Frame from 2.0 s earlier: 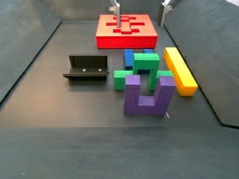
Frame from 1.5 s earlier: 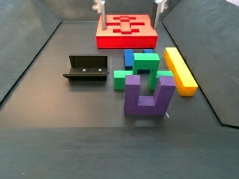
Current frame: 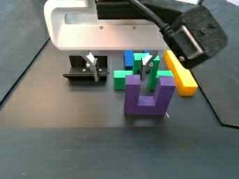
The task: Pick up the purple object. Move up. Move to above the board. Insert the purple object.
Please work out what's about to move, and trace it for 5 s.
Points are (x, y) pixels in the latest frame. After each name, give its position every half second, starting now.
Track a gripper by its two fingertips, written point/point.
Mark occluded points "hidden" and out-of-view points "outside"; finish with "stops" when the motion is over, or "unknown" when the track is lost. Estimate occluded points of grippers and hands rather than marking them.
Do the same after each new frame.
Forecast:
purple U-shaped block: (149, 95) (149, 95) (149, 95) (150, 95) (150, 94) (147, 94) (145, 93) (145, 91) (148, 70) (152, 29) (153, 1)
gripper: (98, 77)/(139, 78) (109, 78)/(148, 78) (115, 90)/(152, 89) (114, 89)/(151, 89) (124, 89)/(140, 89) (120, 88)/(136, 88) (119, 88)/(135, 87) (117, 87)/(134, 87) (116, 64)/(135, 64) outside outside

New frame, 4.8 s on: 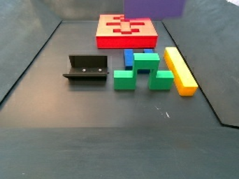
purple U-shaped block: (155, 4) hidden hidden hidden hidden hidden hidden (123, 1) (124, 4) (124, 6) (124, 7)
gripper: outside outside outside outside outside outside outside outside outside outside outside/(119, 0)

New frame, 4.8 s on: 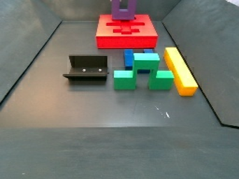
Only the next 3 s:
purple U-shaped block: (124, 7) (124, 7) (125, 8) (125, 8) (126, 9) (126, 13) (125, 16)
gripper: outside outside (112, 0)/(120, 1) (112, 0)/(121, 0) (112, 0)/(121, 1) (113, 6)/(121, 6) (112, 11)/(120, 11)

